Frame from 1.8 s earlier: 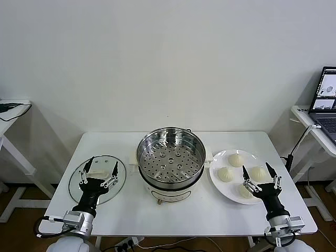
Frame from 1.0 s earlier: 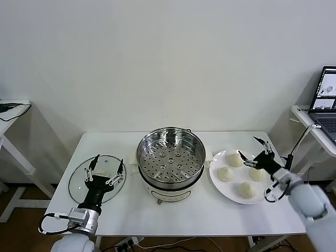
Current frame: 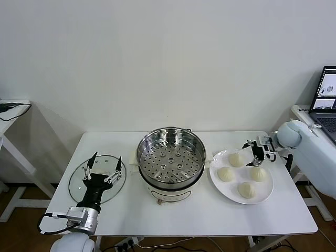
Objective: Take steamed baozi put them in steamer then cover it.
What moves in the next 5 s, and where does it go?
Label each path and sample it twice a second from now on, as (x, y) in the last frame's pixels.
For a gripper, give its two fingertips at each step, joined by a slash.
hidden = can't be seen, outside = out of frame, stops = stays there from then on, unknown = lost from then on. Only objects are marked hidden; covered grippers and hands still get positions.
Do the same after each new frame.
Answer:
white baozi: (236, 160) (235, 160) (235, 160) (234, 160) (235, 157) (235, 145) (211, 141) (188, 138) (177, 138) (173, 140) (170, 143)
robot's left gripper: (95, 154)/(120, 158) (92, 153)/(118, 156) (91, 153)/(117, 157) (92, 153)/(117, 156) (92, 153)/(118, 157) (93, 153)/(118, 156) (90, 152)/(116, 156) (85, 152)/(111, 156) stops
robot's right gripper: (244, 149)/(248, 166) (239, 152)/(244, 167) (237, 153)/(242, 168) (237, 154)/(242, 167) (238, 154)/(242, 166) (237, 130)/(243, 142) (204, 119)/(219, 127) (178, 133)/(193, 135) (169, 139)/(183, 140) (167, 141)/(180, 143) (164, 140)/(182, 143)

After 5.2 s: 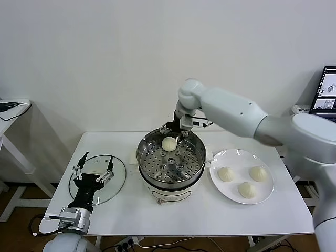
white baozi: (226, 174) (226, 174) (226, 174) (226, 174) (226, 174) (226, 174) (225, 173) (232, 167) (233, 151) (208, 141) (174, 146)
robot's left gripper: (86, 153)/(111, 157) (86, 154)/(112, 158) (89, 157)/(114, 161) (91, 157)/(116, 162) (91, 157)/(116, 162) (91, 158)/(116, 162) (91, 158)/(116, 162) (92, 157)/(116, 162) (90, 156)/(115, 161) (87, 154)/(113, 159) (77, 152)/(103, 156)
robot's right gripper: (166, 137)/(184, 140) (199, 130)/(217, 141) (232, 148)/(240, 166) (238, 162)/(243, 180) (232, 165)/(236, 182) (227, 166)/(231, 183) (227, 168)/(231, 181) (234, 163)/(238, 176) (235, 144)/(239, 159) (211, 133)/(214, 149) (176, 140)/(179, 155)

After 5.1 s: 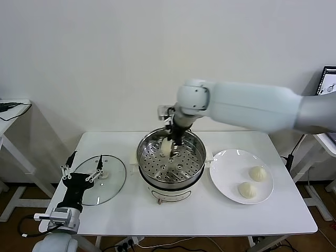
white baozi: (167, 148) (154, 158) (152, 160) stops
white baozi: (247, 190) (247, 190) (247, 190) (247, 190) (247, 190) (247, 190) (247, 190) (247, 190) (246, 189) (242, 171) (227, 143)
robot's left gripper: (75, 152)/(101, 156) (71, 153)/(98, 156) (70, 153)/(97, 157) (74, 154)/(101, 158) (80, 158)/(105, 163) (85, 161)/(110, 166) stops
robot's right gripper: (171, 142)/(173, 158) (157, 150)/(160, 165) (155, 150)/(157, 167) (183, 132)/(186, 151) (231, 150)/(235, 169) (252, 170)/(257, 188) (253, 178)/(258, 196) (248, 181)/(254, 199) (247, 184)/(252, 198) (246, 168)/(250, 183) (229, 132)/(235, 146)

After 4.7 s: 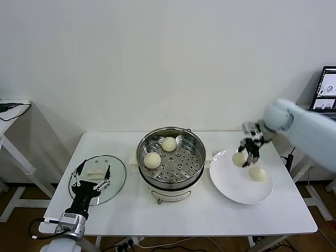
white baozi: (240, 159) (218, 132) (191, 135) (181, 150) (173, 163) (173, 170) (173, 175) stops
robot's right gripper: (241, 152)/(246, 167) (218, 126)/(227, 141) (188, 131)/(203, 140) (172, 149)/(189, 152) (168, 164)/(185, 164) (169, 173)/(186, 171) (168, 177)/(185, 175) (165, 168)/(187, 167) (193, 144)/(214, 152) (242, 151)/(256, 167) (264, 159)/(274, 176)

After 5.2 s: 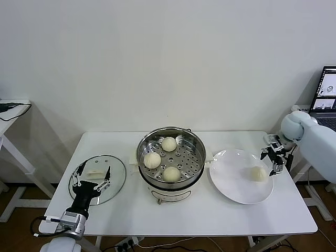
white baozi: (258, 173) (258, 173) (258, 173) (258, 172) (260, 169) (255, 159) (235, 144) (207, 145) (192, 151) (190, 156) (189, 159)
robot's right gripper: (265, 160)/(273, 177) (258, 163)/(266, 179) (258, 166)/(265, 182) (258, 168)/(265, 183) (259, 169)/(265, 181) (261, 155)/(266, 167) (238, 136)/(244, 150) (209, 138)/(213, 153) (193, 144)/(197, 158) (192, 151)/(195, 164) (190, 148)/(194, 165)

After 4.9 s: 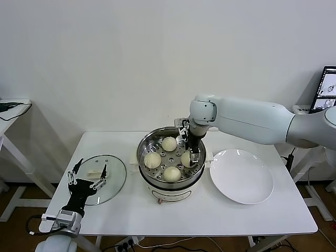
robot's left gripper: (81, 160)/(105, 165) (84, 160)/(108, 166) (85, 160)/(109, 165) (86, 156)/(110, 161) (86, 157)/(110, 162) (80, 162)/(99, 171) (88, 171)/(97, 182) (91, 168)/(96, 178) (93, 161)/(98, 172) (95, 160)/(99, 169) (97, 165)/(98, 167)
robot's right gripper: (191, 150)/(194, 166) (196, 132)/(199, 150) (211, 110)/(207, 128) (237, 97)/(220, 110) (256, 147)/(234, 150) (261, 168)/(238, 166) (260, 173)/(238, 170) (262, 175)/(239, 171) (261, 177)/(239, 173) (260, 177)/(238, 174) (258, 177)/(236, 174)

